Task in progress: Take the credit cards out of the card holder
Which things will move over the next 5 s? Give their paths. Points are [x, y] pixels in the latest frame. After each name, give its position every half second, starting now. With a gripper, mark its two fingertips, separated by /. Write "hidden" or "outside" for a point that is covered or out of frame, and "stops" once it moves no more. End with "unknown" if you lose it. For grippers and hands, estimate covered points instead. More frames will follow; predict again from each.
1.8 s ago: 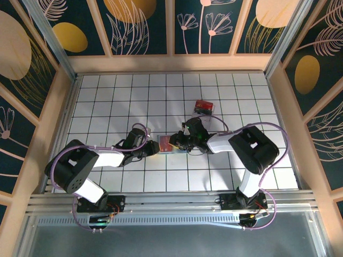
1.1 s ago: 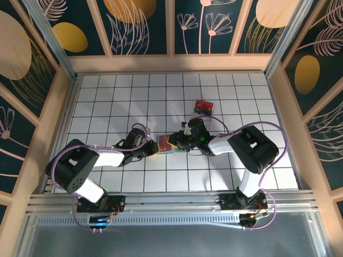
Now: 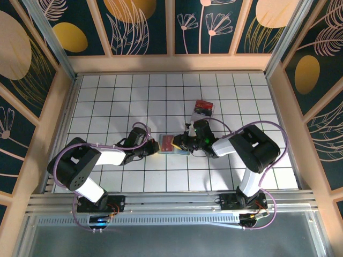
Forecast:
robot's left gripper: [159, 145]/[159, 145] [159, 145]/[159, 145] [160, 145]/[160, 145] [159, 141]/[160, 141] [156, 137]/[161, 135] [158, 132]/[165, 131] [165, 138]/[166, 138] [163, 143]/[163, 143] [165, 136]/[166, 136] [169, 138]/[170, 138] [170, 139]/[170, 139]
robot's right gripper: [171, 142]/[172, 143] [172, 141]/[173, 142] [173, 141]/[174, 142] [174, 142]/[174, 142] [174, 142]/[174, 143] [173, 141]/[173, 141] [175, 136]/[175, 136] [178, 137]/[178, 137] [176, 141]/[176, 141] [176, 140]/[177, 141] [176, 138]/[178, 140]

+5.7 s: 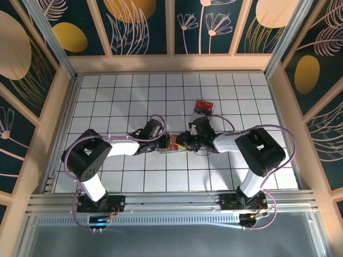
red credit card: [171, 142] [173, 142] [174, 142] [175, 141] [174, 141] [180, 136] [188, 117] [198, 107] [204, 100] stops
robot's left gripper: [170, 139]/[170, 139] [170, 139]/[170, 139] [170, 139]/[170, 139] [170, 139]/[170, 139] [170, 139]/[170, 139] [166, 136]/[166, 136] [162, 129]/[168, 130] [155, 120]/[173, 121] [150, 119]/[168, 119] [162, 115]/[180, 117] [169, 116]/[186, 119]
robot's right gripper: [174, 142]/[177, 143] [174, 142]/[176, 143] [177, 143]/[177, 143] [180, 141]/[180, 141] [176, 138]/[177, 139] [180, 134]/[180, 134] [188, 116]/[188, 116] [202, 104]/[202, 104] [207, 98]/[207, 98] [206, 100]/[206, 100] [207, 102]/[207, 102]

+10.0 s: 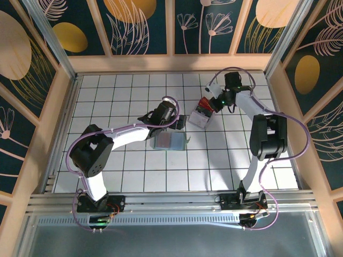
red credit card: [163, 140] [163, 140] [163, 140] hidden hidden hidden hidden hidden [165, 147] stops
robot's left gripper: [166, 112]/[183, 115] [165, 111]/[183, 115] [163, 108]/[181, 110] [145, 112]/[164, 109] [117, 126]/[134, 117] [111, 130]/[127, 120] [112, 131]/[128, 121] [113, 131]/[129, 121] [114, 128]/[130, 118] [114, 126]/[130, 116] [123, 125]/[140, 117]
robot's right gripper: [209, 102]/[209, 102] [209, 104]/[210, 102] [214, 93]/[215, 92] [192, 105]/[198, 104] [163, 135]/[169, 134] [154, 140]/[163, 138] [157, 142]/[164, 140] [161, 144]/[162, 144] [163, 147]/[167, 146] [168, 146]/[174, 144] [176, 149]/[181, 148]

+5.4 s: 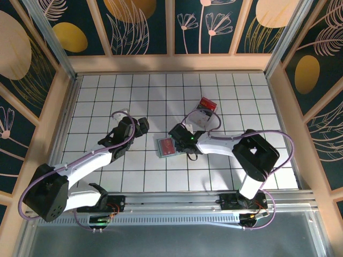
robot's left gripper: [126, 125]/[143, 118] [128, 127]/[145, 120] [141, 141]/[159, 139] [141, 146]/[159, 144] [141, 145]/[159, 143] stops
robot's right gripper: [178, 144]/[184, 143] [179, 131]/[192, 131] [181, 127]/[188, 127] [175, 134]/[181, 134] [171, 142]/[174, 143] [169, 142]/[171, 143] [170, 142]/[172, 143] [170, 143]/[173, 144] [169, 143]/[172, 144] [169, 144]/[172, 145] [168, 144]/[169, 145]

